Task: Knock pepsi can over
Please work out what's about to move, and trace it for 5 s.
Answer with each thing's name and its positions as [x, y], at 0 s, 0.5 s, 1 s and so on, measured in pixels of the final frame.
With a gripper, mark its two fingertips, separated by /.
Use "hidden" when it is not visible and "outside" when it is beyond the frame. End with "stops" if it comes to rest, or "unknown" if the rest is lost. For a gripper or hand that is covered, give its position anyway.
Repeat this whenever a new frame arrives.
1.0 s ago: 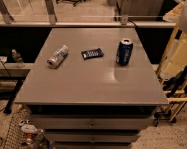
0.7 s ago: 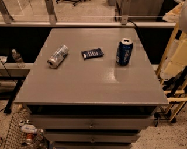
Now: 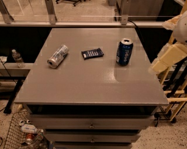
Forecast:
blue Pepsi can: [124, 52] [124, 52] [124, 52] [124, 52] [124, 52] [124, 52] [124, 51] [125, 48] [126, 45] [128, 44] [126, 48]
robot gripper with yellow fingers: [151, 71]/[163, 25] [139, 64]/[160, 29] [133, 59]/[155, 31] [128, 58]/[150, 34] [123, 58]/[144, 35] [119, 57]/[138, 36] [119, 53]/[130, 39] [119, 48]/[123, 41] [120, 46]/[123, 39] [122, 47]/[124, 39] [122, 53]/[121, 43]

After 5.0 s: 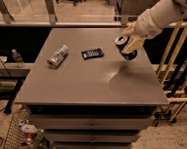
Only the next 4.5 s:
blue Pepsi can: [126, 48] [123, 56] [121, 62] [119, 63] [118, 64] [117, 63] [116, 63] [115, 62] [113, 60] [115, 62]
robot gripper with yellow fingers: [122, 53]/[121, 43] [120, 62]/[116, 52] [119, 69]/[112, 58] [117, 71]/[109, 59] [115, 72]/[107, 60] [114, 72]/[106, 60] [114, 72]/[106, 60] [116, 73]/[104, 56] [124, 75]/[103, 48] [129, 72]/[110, 43]

